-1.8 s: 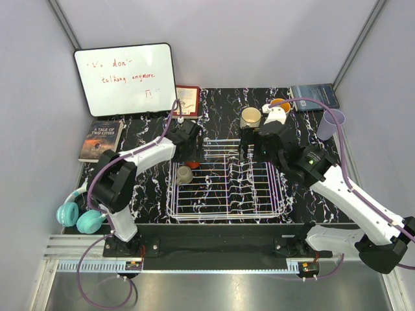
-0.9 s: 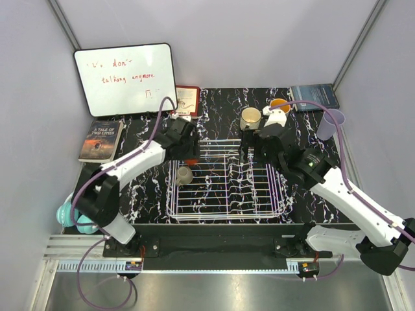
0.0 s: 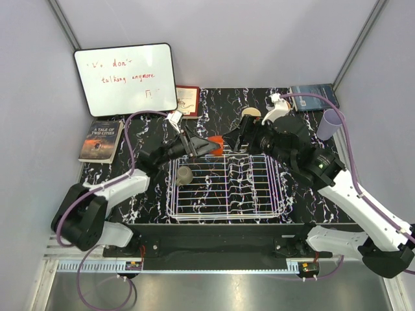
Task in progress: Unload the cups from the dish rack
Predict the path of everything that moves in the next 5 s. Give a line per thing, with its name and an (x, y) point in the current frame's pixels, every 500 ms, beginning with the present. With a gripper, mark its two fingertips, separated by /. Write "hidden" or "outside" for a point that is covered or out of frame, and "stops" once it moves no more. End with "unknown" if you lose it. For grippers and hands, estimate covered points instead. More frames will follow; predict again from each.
small orange cup: (215, 146) (216, 145) (217, 145) (216, 150) (215, 152) (218, 152) (223, 148) (229, 128) (229, 117) (228, 120) (227, 128)
robot's left gripper: (218, 147)/(219, 144) (221, 147)/(219, 142) (222, 148)/(220, 143) (222, 151)/(219, 148) (221, 154)/(217, 151) (221, 155)/(218, 153) (226, 154)/(222, 150) (223, 155)/(221, 148) (213, 153)/(222, 148) (190, 163)/(205, 159) (185, 167)/(200, 163)
robot's right gripper: (224, 135)/(243, 136) (224, 138)/(235, 138) (215, 143)/(227, 143) (213, 139)/(224, 140) (212, 145)/(218, 145) (213, 146)/(213, 146) (220, 143)/(220, 143) (227, 127)/(227, 127) (222, 108)/(222, 108) (222, 115)/(222, 115) (222, 126)/(222, 126)

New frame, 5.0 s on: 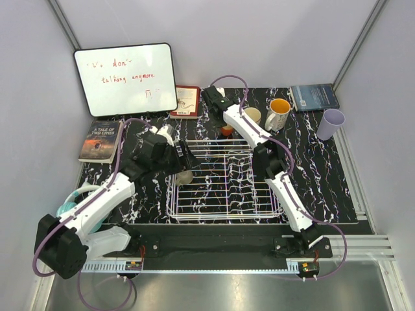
small grey cup: (184, 175) (184, 175) (184, 175) (184, 175) (180, 176) (178, 176) (182, 178) (188, 175) (205, 163) (228, 159) (231, 154)
robot's left gripper: (184, 167)/(200, 162) (181, 169)/(197, 165) (177, 172)/(196, 167) (178, 170)/(196, 164) (173, 170)/(192, 165) (169, 171)/(188, 167) (174, 178)/(190, 177) (179, 179)/(193, 178) (200, 163)/(214, 162) (226, 157)/(230, 156) (232, 155)/(232, 150)
robot's right gripper: (222, 126)/(222, 126) (224, 126)/(225, 126) (220, 125)/(232, 122) (211, 112)/(234, 108) (224, 140)/(247, 135) (227, 147)/(250, 141) (232, 152)/(254, 146) (233, 153)/(256, 147) (236, 150)/(259, 144) (235, 146)/(257, 142) (228, 148)/(246, 145)

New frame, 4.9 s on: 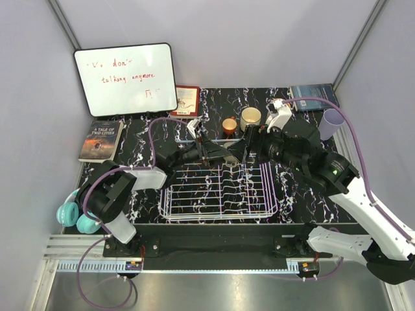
small grey cup: (231, 154) (231, 154) (232, 154) (234, 152) (236, 150) (226, 121) (217, 117) (215, 131) stops
robot's left gripper: (232, 157)/(231, 152) (234, 155)/(232, 151) (233, 157)/(230, 154) (233, 159)/(230, 157) (233, 160)/(232, 159) (224, 163)/(227, 161) (195, 166)/(202, 164) (189, 172)/(195, 171) (188, 172)/(194, 171) (188, 172)/(194, 171) (180, 171)/(188, 170)
robot's right gripper: (228, 148)/(247, 145) (224, 150)/(243, 147) (222, 148)/(237, 146) (226, 146)/(228, 146) (231, 145)/(231, 145) (222, 107)/(222, 107) (208, 110)/(208, 110) (210, 129)/(210, 129) (207, 131)/(209, 130) (197, 130)/(212, 126) (211, 102)/(237, 97)

